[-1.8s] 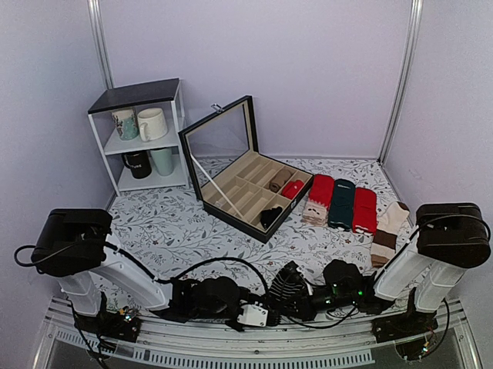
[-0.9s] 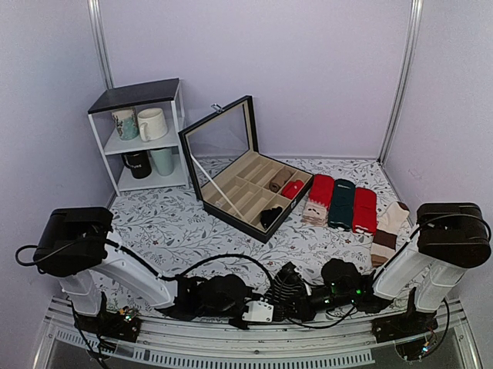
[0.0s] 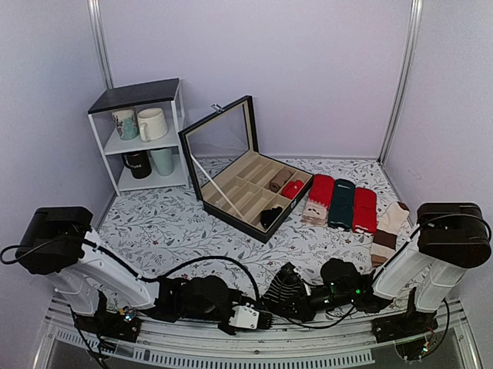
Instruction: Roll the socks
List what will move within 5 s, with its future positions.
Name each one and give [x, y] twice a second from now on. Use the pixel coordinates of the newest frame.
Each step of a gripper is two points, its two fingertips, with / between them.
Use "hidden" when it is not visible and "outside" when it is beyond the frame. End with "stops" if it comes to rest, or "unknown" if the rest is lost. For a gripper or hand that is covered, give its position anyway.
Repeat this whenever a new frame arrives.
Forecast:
robot's left gripper: [265, 307]/[263, 319] [267, 303]/[265, 318] [269, 304]/[267, 315] [270, 307]/[270, 308] [269, 306]/[269, 306] [272, 305]/[272, 305] stops
robot's right gripper: [277, 313]/[277, 312] [277, 313]/[278, 313] [277, 314]/[278, 313] [277, 313]/[277, 313] [292, 303]/[297, 297] [301, 312]/[306, 301] [285, 320]/[290, 307] [287, 314]/[292, 301] [285, 311]/[289, 300] [292, 310]/[299, 294] [291, 312]/[295, 295]

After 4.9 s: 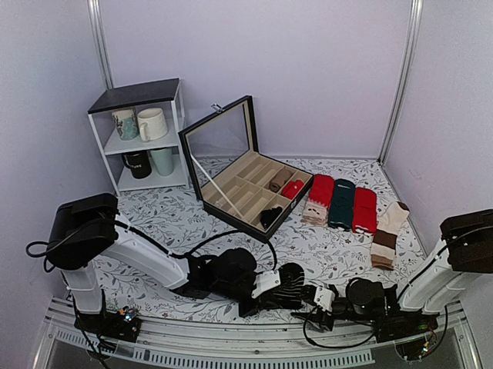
robot's left gripper: [275, 306]/[275, 306] [275, 306]/[275, 306] [275, 305]/[275, 306] [263, 288]/[264, 293] [261, 304]/[260, 313] [271, 305]/[269, 315] [271, 301]/[270, 310] [272, 305]/[272, 305] [271, 308]/[271, 308] [276, 311]/[276, 311] [278, 312]/[278, 312]
robot's right gripper: [292, 313]/[296, 296] [287, 314]/[290, 300] [288, 305]/[289, 302] [284, 308]/[286, 306] [282, 312]/[283, 311] [281, 313]/[282, 311] [281, 313]/[282, 312] [280, 314]/[281, 312] [290, 313]/[294, 307] [295, 318]/[298, 304] [290, 316]/[294, 302]

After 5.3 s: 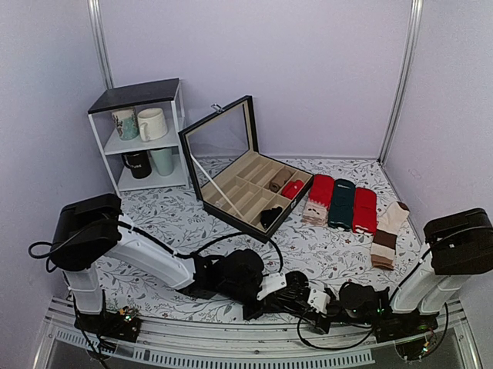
robot's left gripper: [278, 312]/[278, 312] [277, 308]/[278, 309] [256, 300]/[255, 305] [276, 306]/[273, 317] [281, 301]/[278, 316] [281, 284]/[277, 319] [287, 300]/[284, 314] [283, 304]/[282, 308] [285, 304]/[285, 305] stops
robot's right gripper: [291, 312]/[293, 304] [291, 312]/[292, 308] [292, 313]/[294, 310] [292, 314]/[294, 311] [292, 314]/[294, 311] [292, 314]/[293, 311] [292, 314]/[293, 312] [292, 314]/[293, 312] [292, 314]/[297, 306] [309, 297]/[315, 288] [301, 305]/[309, 292]

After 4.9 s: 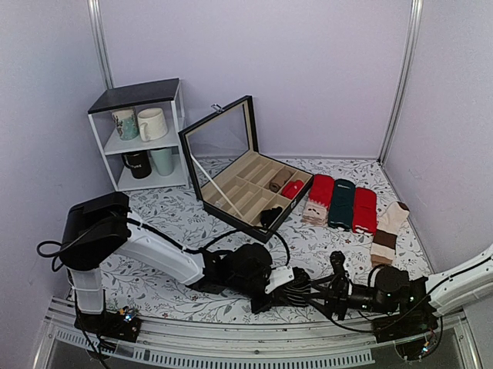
robot's left gripper: [285, 301]/[285, 302] [285, 301]/[285, 302] [284, 302]/[284, 303] [284, 302]/[284, 303] [284, 303]/[284, 303] [285, 302]/[285, 303] [285, 302]/[285, 303] [285, 302]/[285, 303] [284, 296]/[284, 299] [261, 289]/[262, 300] [276, 295]/[274, 309]
robot's right gripper: [304, 297]/[311, 285] [299, 311]/[307, 297] [299, 304]/[306, 289] [295, 309]/[300, 295] [295, 301]/[302, 286] [293, 308]/[297, 294] [290, 305]/[294, 295] [297, 305]/[301, 297] [295, 303]/[296, 300] [294, 306]/[295, 305] [293, 310]/[294, 309]

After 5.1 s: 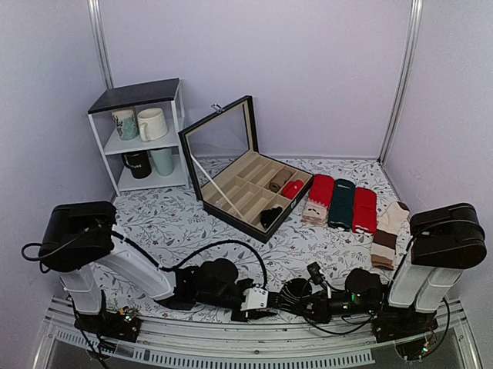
robot's left gripper: [277, 301]/[275, 314] [280, 300]/[278, 314] [285, 303]/[285, 304] [281, 308]/[281, 308] [283, 309]/[283, 309] [283, 309]/[283, 309] [283, 310]/[283, 310] [283, 310]/[283, 310] [284, 311]/[284, 311] [284, 309]/[285, 310] [266, 304]/[266, 315]
robot's right gripper: [293, 311]/[294, 309] [293, 311]/[294, 310] [293, 311]/[294, 310] [297, 308]/[302, 304] [305, 308]/[312, 298] [293, 315]/[301, 300] [292, 314]/[301, 297] [292, 316]/[298, 302] [292, 319]/[299, 306] [294, 314]/[297, 309] [300, 316]/[302, 313]

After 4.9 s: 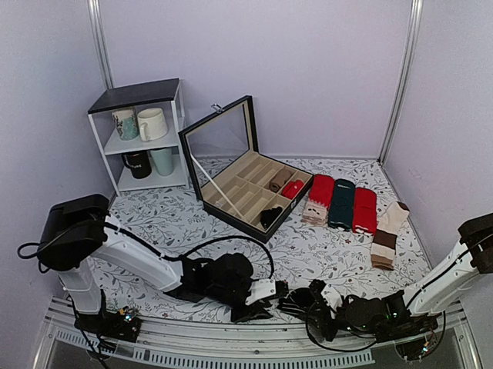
robot's left gripper: [270, 308]/[270, 317] [275, 297]/[274, 311] [286, 297]/[283, 314] [291, 304]/[288, 317] [290, 310]/[290, 311] [285, 312]/[285, 313] stops
robot's right gripper: [300, 316]/[302, 313] [298, 317]/[301, 314] [298, 318]/[301, 317] [298, 318]/[300, 317] [298, 318]/[301, 317] [294, 318]/[302, 314] [306, 311]/[317, 301] [295, 317]/[306, 304] [294, 314]/[305, 301] [296, 316]/[303, 309] [302, 316]/[305, 314]

